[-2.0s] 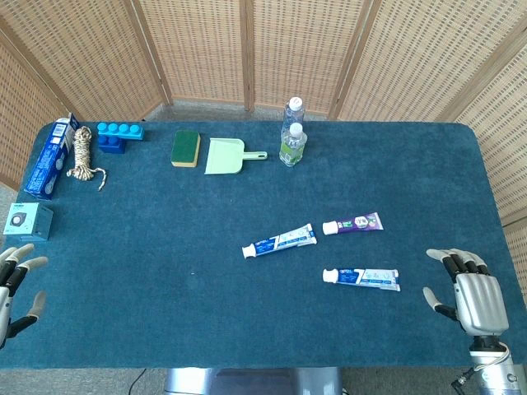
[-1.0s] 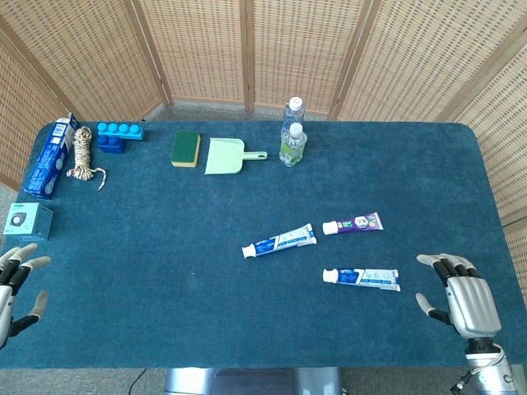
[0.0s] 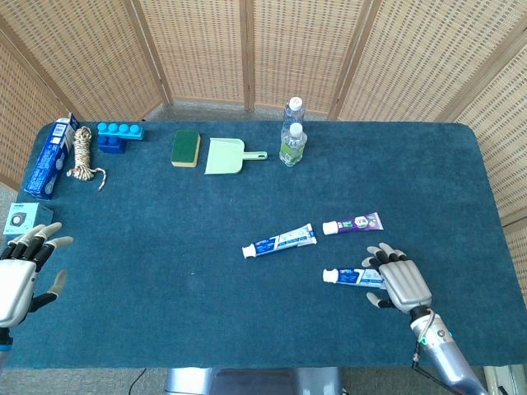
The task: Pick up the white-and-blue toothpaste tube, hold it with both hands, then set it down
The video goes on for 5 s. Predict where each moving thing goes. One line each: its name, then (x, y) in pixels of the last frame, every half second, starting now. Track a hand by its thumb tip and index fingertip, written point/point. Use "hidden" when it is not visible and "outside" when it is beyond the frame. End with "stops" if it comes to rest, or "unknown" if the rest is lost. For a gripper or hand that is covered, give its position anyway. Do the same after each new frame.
white-and-blue toothpaste tube: (361, 278) (361, 278) (361, 278) (362, 279) (361, 280) (354, 277) (345, 278) (328, 282) (305, 291) (287, 292) (273, 295)
left robot hand: (64, 271)/(72, 239) (65, 270)/(74, 239) (64, 270)/(73, 239) (59, 271)/(68, 239) (50, 274)/(57, 242) (51, 276)/(58, 244) (71, 273)/(80, 241) (112, 267)/(125, 235) (179, 267)/(196, 238) (206, 272)/(225, 246) (221, 281)/(240, 254)
right robot hand: (367, 294)/(362, 264) (366, 290)/(372, 266) (367, 288)/(376, 265) (372, 288)/(376, 266) (374, 286)/(372, 267) (364, 286)/(366, 272) (355, 288)/(358, 273) (338, 295)/(343, 277) (316, 304)/(319, 285) (297, 304)/(301, 286) (285, 309)/(288, 289)

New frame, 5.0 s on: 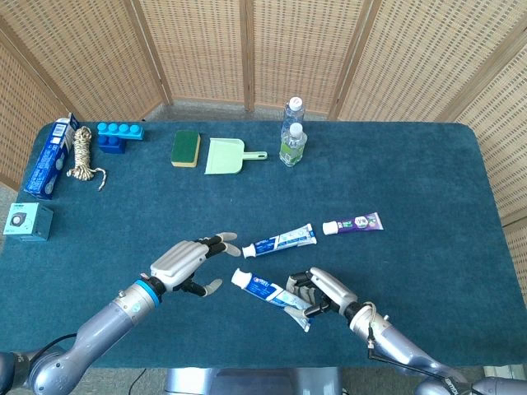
white-and-blue toothpaste tube: (273, 295) (268, 297) (266, 297) (266, 297) (267, 296) (268, 296) (268, 295) (270, 292) (275, 286) (278, 280) (295, 270)
left robot hand: (221, 281)/(240, 254) (227, 285)/(245, 262) (229, 286)/(245, 267) (228, 286)/(243, 270) (227, 284)/(241, 271) (227, 284)/(240, 272) (226, 284)/(239, 272) (225, 282)/(237, 271) (223, 283)/(228, 277) (222, 287)/(229, 280) (177, 270)/(189, 254)
right robot hand: (285, 309)/(288, 289) (280, 309)/(283, 289) (277, 309)/(280, 290) (277, 309)/(280, 290) (278, 309)/(281, 290) (279, 307)/(282, 288) (280, 306)/(282, 287) (282, 302)/(286, 285) (286, 295)/(290, 278) (288, 289)/(293, 272) (304, 281)/(310, 265)

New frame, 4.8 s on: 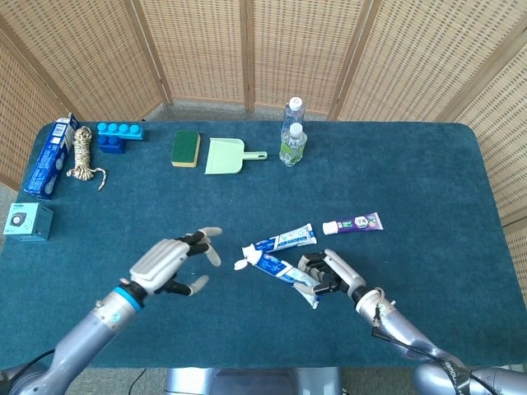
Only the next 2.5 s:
white-and-blue toothpaste tube: (285, 274) (310, 265) (330, 268) (341, 265) stops
left robot hand: (207, 277)/(218, 264) (133, 260)/(146, 239) (71, 262)/(80, 239) (36, 263)/(43, 240) (36, 267)/(43, 243) (32, 272)/(38, 248)
right robot hand: (294, 285)/(300, 267) (319, 276)/(324, 261) (340, 276)/(344, 262) (354, 273)/(355, 254) (364, 262)/(365, 235) (375, 253)/(380, 225)

